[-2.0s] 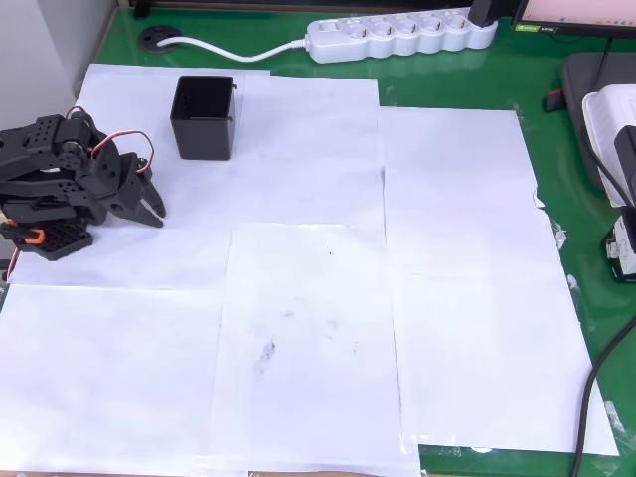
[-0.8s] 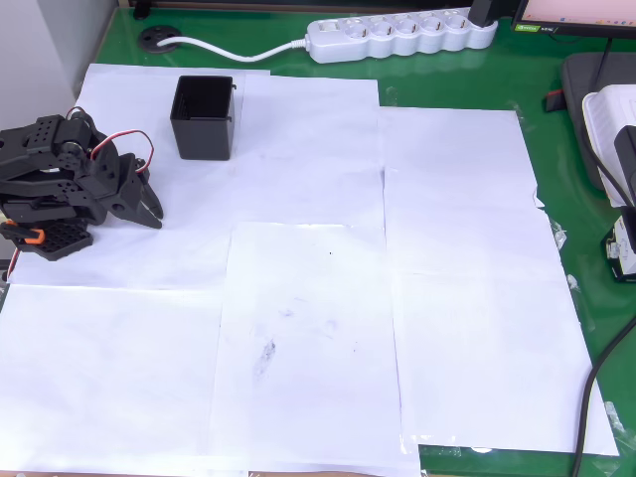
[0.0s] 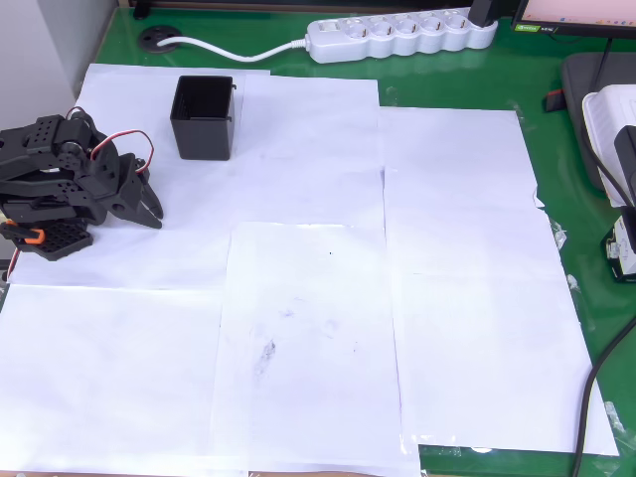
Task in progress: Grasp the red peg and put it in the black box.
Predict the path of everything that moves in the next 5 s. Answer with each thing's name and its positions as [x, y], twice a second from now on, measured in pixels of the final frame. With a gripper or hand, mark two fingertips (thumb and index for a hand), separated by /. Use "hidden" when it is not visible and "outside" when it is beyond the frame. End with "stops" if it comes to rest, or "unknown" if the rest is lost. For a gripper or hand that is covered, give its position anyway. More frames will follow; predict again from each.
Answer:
small black Ain eraser: hidden hidden hidden hidden hidden hidden hidden hidden [504, 384] [293, 284] [284, 283]
hand with black sleeve: outside outside outside outside outside outside outside outside [514, 388]/[510, 366] [303, 285]/[300, 267] outside

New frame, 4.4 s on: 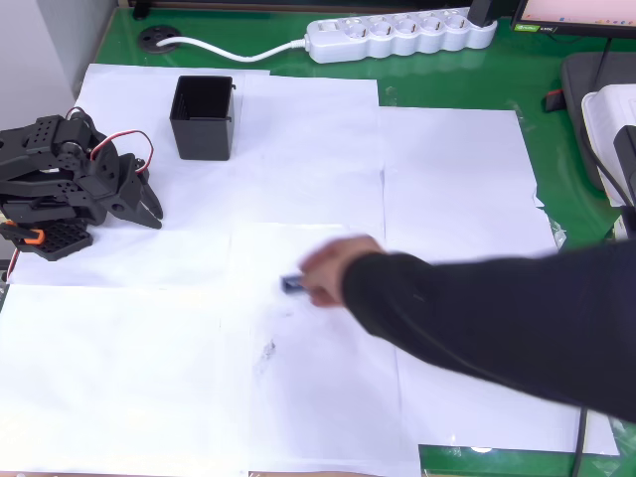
small black Ain eraser: [295, 284] [286, 283] [277, 282] stops

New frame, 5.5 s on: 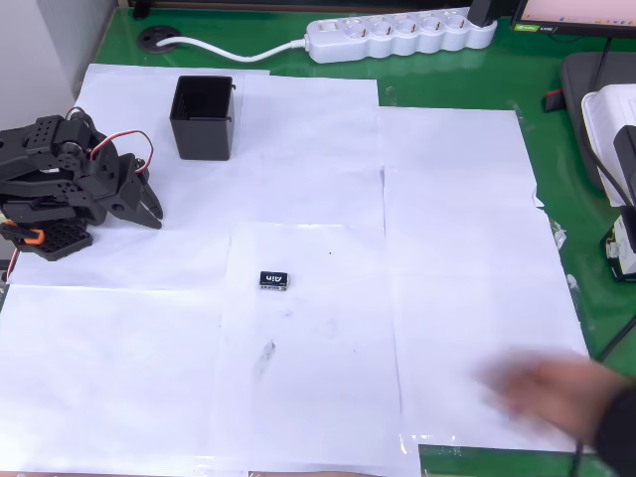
small black Ain eraser: [273, 281] [332, 292] [380, 301] hidden hidden hidden hidden hidden hidden hidden hidden
scuffed black rectangular carton: hidden hidden hidden hidden hidden hidden [343, 257] [310, 253] stops
hand with black sleeve: [502, 399]/[479, 376] [432, 353]/[411, 331] [377, 315]/[357, 295] outside outside outside [340, 280]/[340, 216] [381, 298]/[374, 230] outside outside outside

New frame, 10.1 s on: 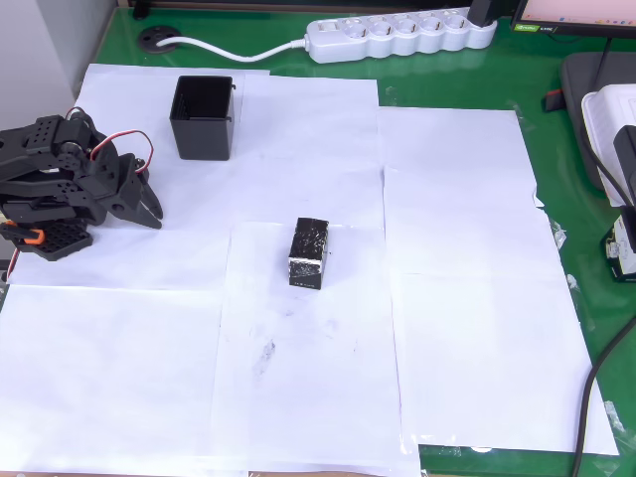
hand with blue sleeve on the left: outside outside outside [371, 276]/[334, 269] [345, 263]/[312, 246] [329, 254]/[299, 232] outside outside outside outside outside
hand with blue sleeve on the right: outside outside outside outside outside outside outside outside [542, 290]/[539, 279] [339, 234]/[332, 220] [355, 228]/[342, 193]

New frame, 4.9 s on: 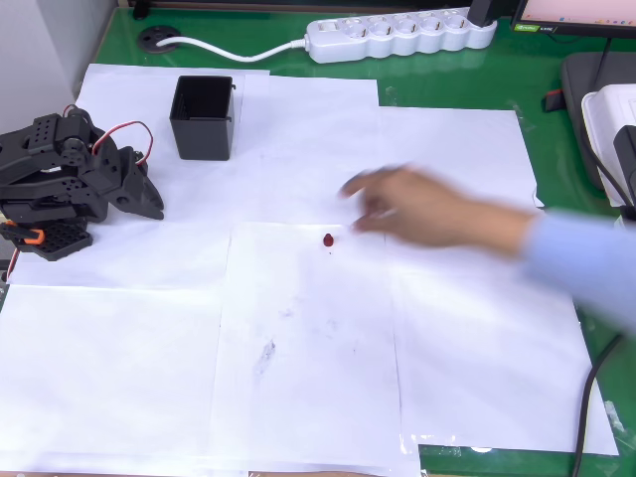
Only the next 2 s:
black robot gripper: [163, 218]/[163, 209] [163, 204]/[163, 195] [163, 191]/[164, 181] [186, 202]/[191, 191] [237, 247]/[241, 236]

